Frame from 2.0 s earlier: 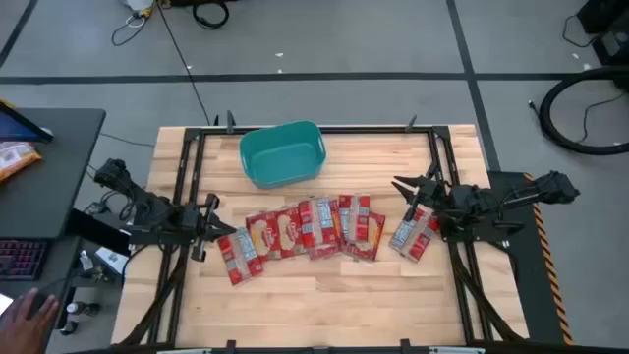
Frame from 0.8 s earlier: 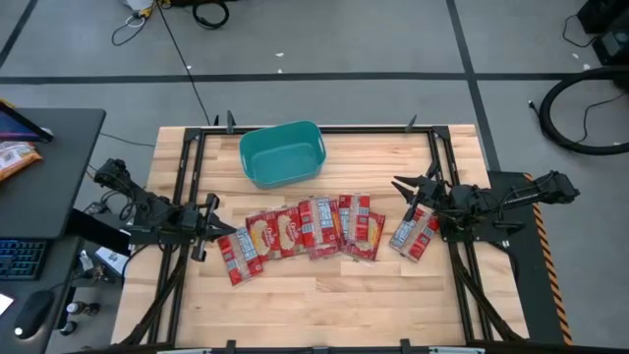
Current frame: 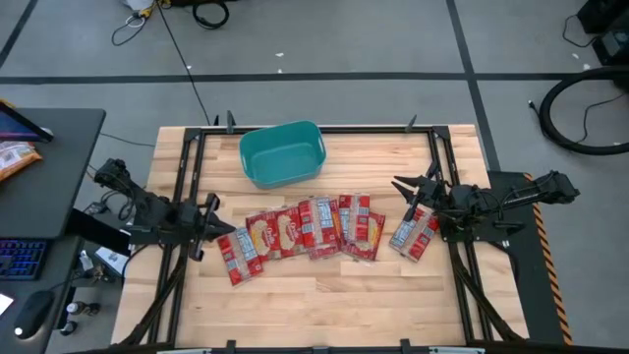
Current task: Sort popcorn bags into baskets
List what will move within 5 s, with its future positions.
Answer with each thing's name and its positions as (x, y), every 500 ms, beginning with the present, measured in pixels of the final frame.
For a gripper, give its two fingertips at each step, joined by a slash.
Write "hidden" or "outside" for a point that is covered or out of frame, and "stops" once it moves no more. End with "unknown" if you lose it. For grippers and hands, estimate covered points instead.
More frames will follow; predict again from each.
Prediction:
red popcorn bag: (240, 257) (240, 257) (240, 257) (240, 257) (240, 257) (240, 257) (239, 253) (243, 246) (274, 227) (293, 167) (278, 162)
robot's left gripper: (235, 228)/(235, 229) (232, 221)/(232, 222) (250, 240)/(250, 241) (257, 246)/(257, 246) (244, 252)/(242, 262) (241, 253)/(236, 260) (236, 252)/(231, 257) (238, 250)/(238, 250) (261, 222)/(261, 222) (287, 165)/(287, 166) (276, 155)/(276, 156)

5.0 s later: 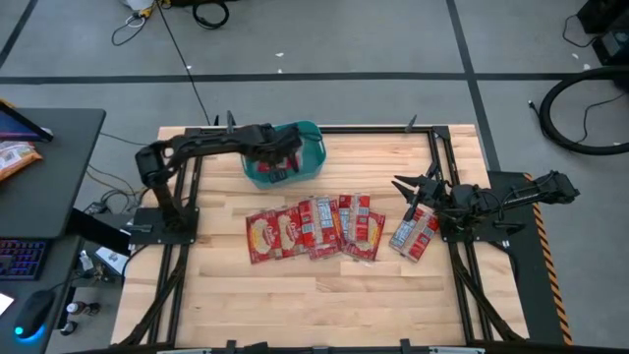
red popcorn bag: (264, 237) (264, 237) (264, 237) (264, 237) (264, 237) (264, 237) (262, 238) (258, 239) (259, 239) (270, 220) (278, 175)
robot's left gripper: (276, 155)/(276, 156) (285, 170)/(285, 178) (287, 209)/(283, 216) (262, 225)/(257, 232) (278, 227)/(274, 232) (283, 229)/(279, 233) (276, 230)/(268, 234) (273, 233)/(266, 236) (271, 230)/(271, 230) (277, 212)/(277, 212) (281, 171)/(281, 171)

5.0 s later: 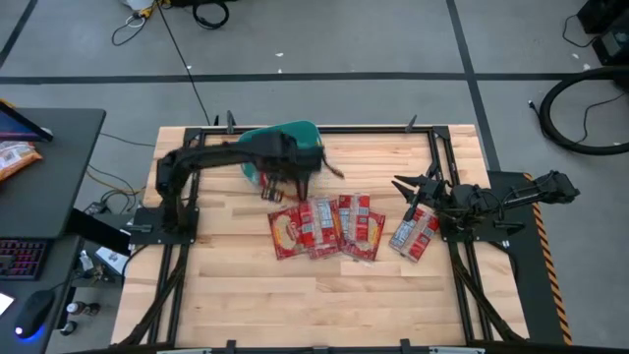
red popcorn bag: (278, 175) (279, 155) (279, 159) (278, 163) stops
red popcorn bag: (317, 222) (317, 222) (317, 222) (317, 222) (317, 222) (317, 222) (320, 223) (318, 225) (308, 228) (298, 227) (299, 226)
robot's left gripper: (281, 171)/(281, 171) (277, 144)/(277, 144) (275, 157)/(275, 158) (293, 156)/(294, 164) (310, 205)/(305, 212) (310, 216)/(299, 226) (311, 219)/(303, 228) (308, 226)/(307, 227) (299, 220)/(299, 220) (293, 213)/(293, 213) (291, 226)/(289, 234)

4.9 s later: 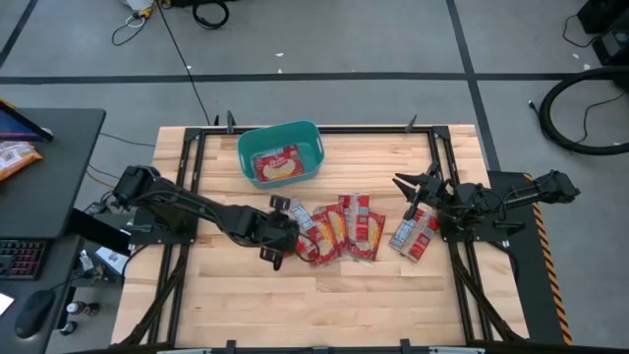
red popcorn bag: (299, 226) (300, 227) (300, 227) (299, 224) (301, 197) (297, 170) (281, 157) (276, 160) stops
robot's left gripper: (290, 223)/(289, 229) (292, 226)/(286, 239) (291, 223)/(285, 235) (288, 227)/(287, 230) (292, 214)/(292, 215) (285, 171)/(285, 171) (276, 154)/(276, 155) (287, 170)/(290, 178) (289, 205)/(289, 214) (279, 227)/(275, 235) (277, 227)/(271, 237)

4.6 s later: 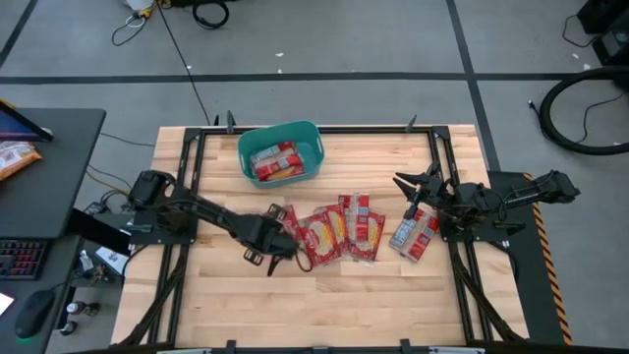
red popcorn bag: (284, 232) (286, 232) (288, 231) (289, 227) (291, 223) (288, 193) (281, 163) (277, 160) stops
robot's left gripper: (276, 228)/(272, 235) (277, 227)/(270, 236) (277, 234)/(274, 239) (276, 236)/(276, 236) (283, 222)/(283, 222) (283, 190)/(283, 190) (267, 156)/(267, 156) (270, 147)/(272, 150) (305, 185)/(305, 194) (314, 210)/(311, 220) (307, 230)/(300, 241)

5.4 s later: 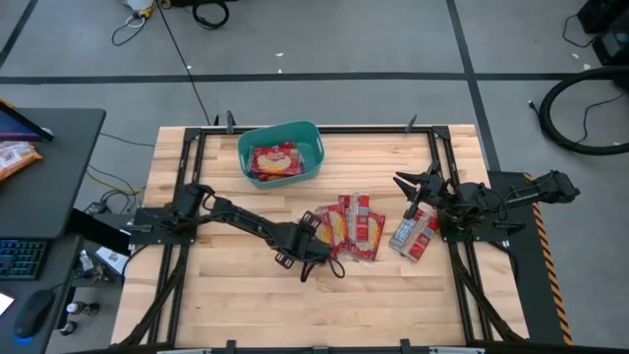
red popcorn bag: (316, 239) (316, 235) (308, 206) (289, 162) (276, 154) stops
red popcorn bag: (332, 230) (331, 230) (330, 229) (329, 229) (329, 229) (329, 229) (329, 229) (329, 229) (329, 229) (325, 228) (319, 217)
robot's left gripper: (307, 231)/(301, 241) (302, 235)/(301, 236) (293, 210)/(293, 211) (268, 171)/(269, 172) (263, 154)/(266, 158) (298, 178)/(299, 187) (318, 214)/(314, 222) (318, 221)/(312, 228) (319, 223)/(312, 229) (314, 231)/(314, 232) (306, 216)/(306, 217)

